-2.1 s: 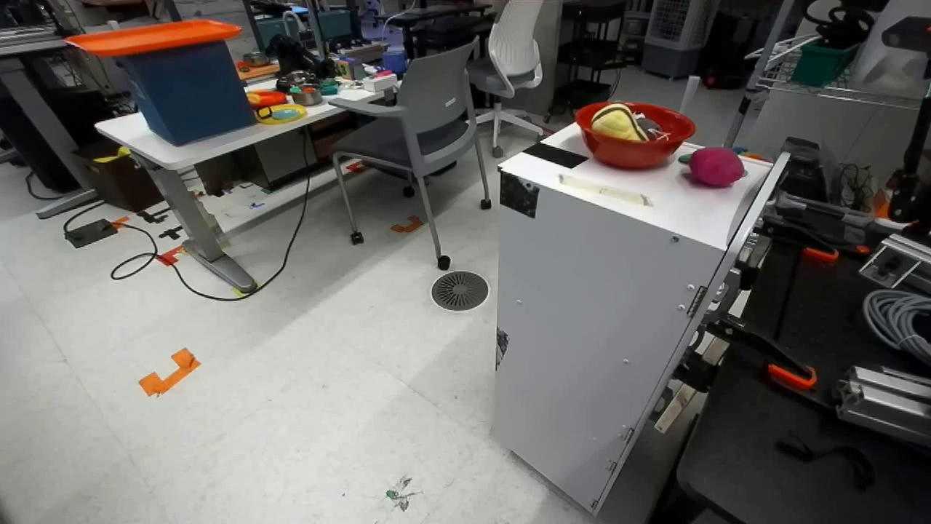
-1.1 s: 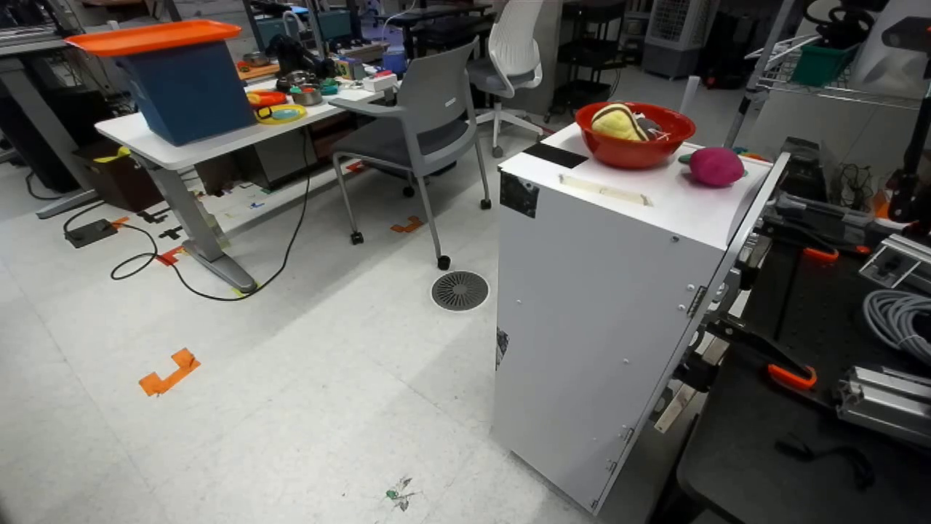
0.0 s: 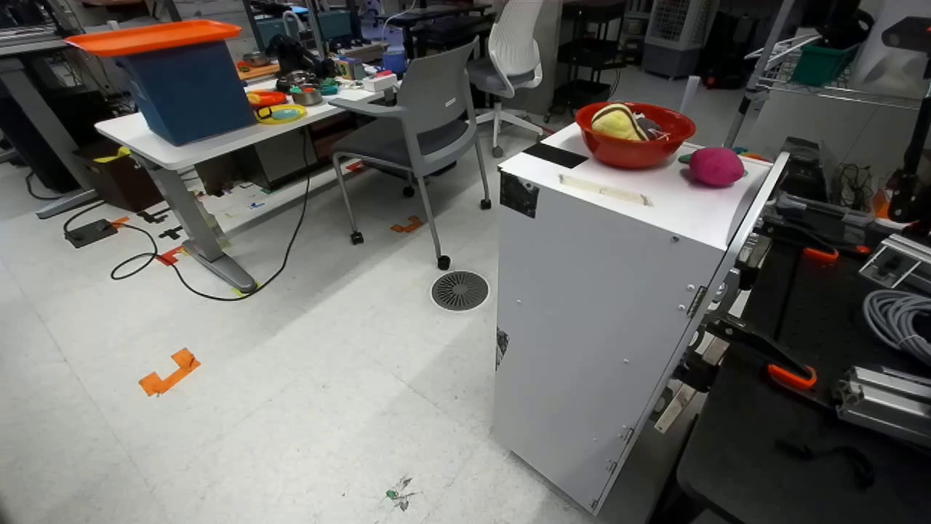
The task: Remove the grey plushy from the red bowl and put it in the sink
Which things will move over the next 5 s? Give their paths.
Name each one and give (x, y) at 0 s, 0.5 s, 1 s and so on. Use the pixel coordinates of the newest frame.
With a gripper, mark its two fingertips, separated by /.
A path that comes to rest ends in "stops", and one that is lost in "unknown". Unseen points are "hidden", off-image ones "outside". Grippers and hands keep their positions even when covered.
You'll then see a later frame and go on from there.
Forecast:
robot gripper: outside outside outside outside outside outside outside outside (668, 41)/(657, 32) (664, 55)/(653, 44) (660, 68)/(648, 56)

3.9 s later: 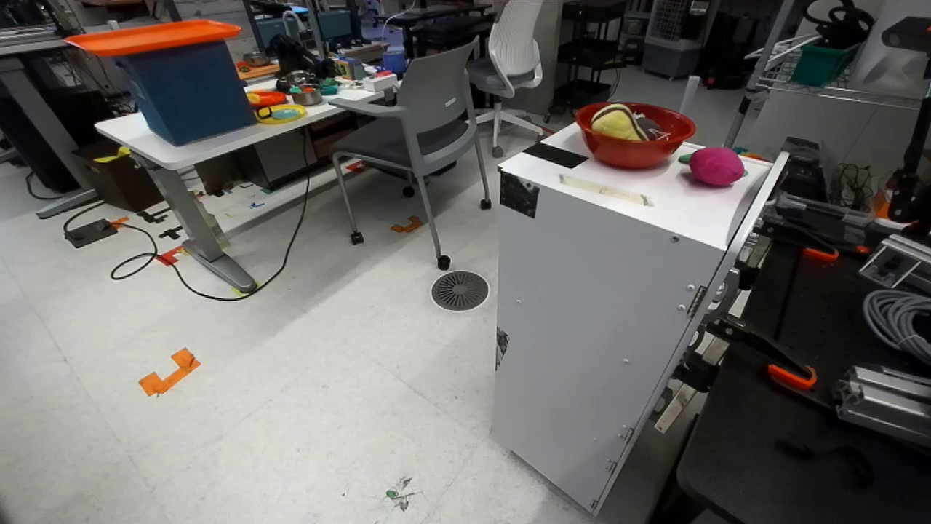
robot gripper: (669, 38)/(658, 29) (665, 51)/(654, 41) (661, 65)/(650, 53) (656, 78)/(645, 65) (636, 86)/(627, 73) (640, 93)/(631, 80) (650, 100)/(640, 86) (654, 103)/(642, 89) (654, 111)/(642, 96) (646, 120)/(637, 106) (639, 125)/(635, 114)

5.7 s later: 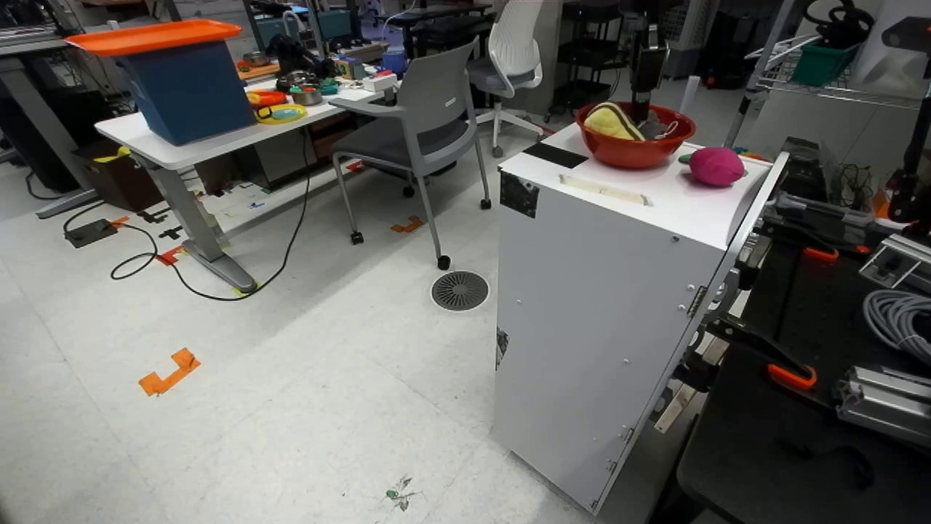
grey plush toy: (649, 130) (649, 130) (650, 130) (650, 132) (650, 135) (650, 135) (649, 132) (646, 123) (654, 97) (676, 84) (696, 86)
robot gripper: (639, 124)/(636, 115) (643, 122)/(637, 111) (647, 121)/(638, 107) (649, 130)/(640, 114) (648, 139)/(640, 124) (646, 137)/(641, 128) (644, 133)/(640, 126) (640, 122)/(639, 116) (652, 93)/(650, 88) (676, 79)/(673, 75) (696, 81)/(693, 76)

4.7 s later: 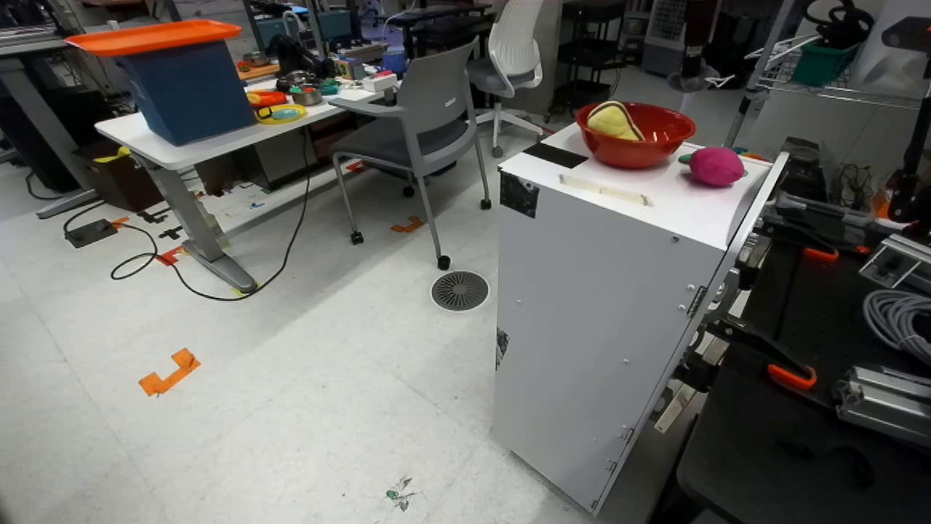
grey plush toy: (689, 83) (702, 89) (714, 95) (730, 89) (748, 84) (753, 85) (756, 89) (755, 90) (755, 90) hidden hidden
robot gripper: (689, 77)/(687, 73) (701, 84)/(698, 80) (713, 91)/(710, 86) (731, 84)/(727, 80) (748, 79)/(744, 74) (752, 79)/(747, 75) (756, 82)/(751, 77) (752, 82)/(747, 77) (753, 82)/(745, 77) (757, 84)/(736, 72) (751, 82)/(727, 69)

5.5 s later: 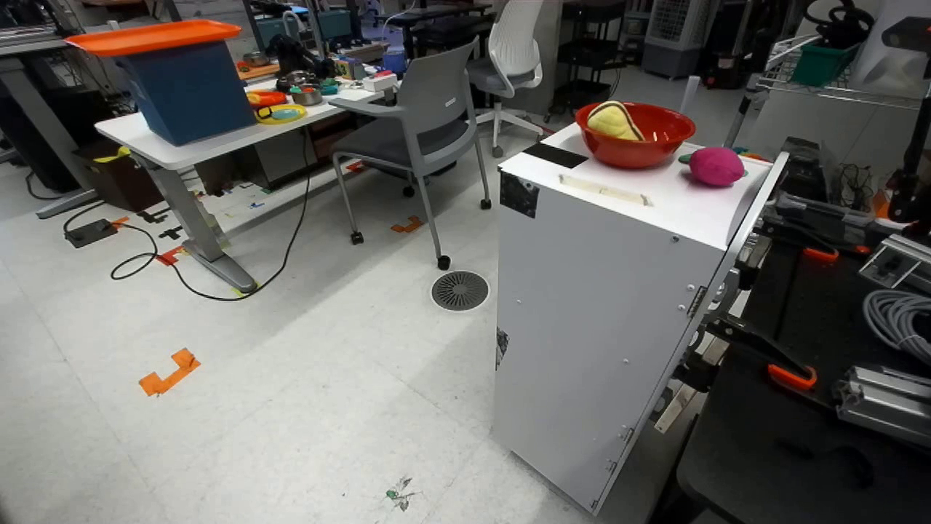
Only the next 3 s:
robot gripper: (742, 79)/(717, 65) (731, 59)/(707, 48) (724, 33)/(700, 25) (718, 24)/(693, 15) (712, 31)/(688, 22) (707, 42)/(685, 32) (706, 47)/(684, 36)

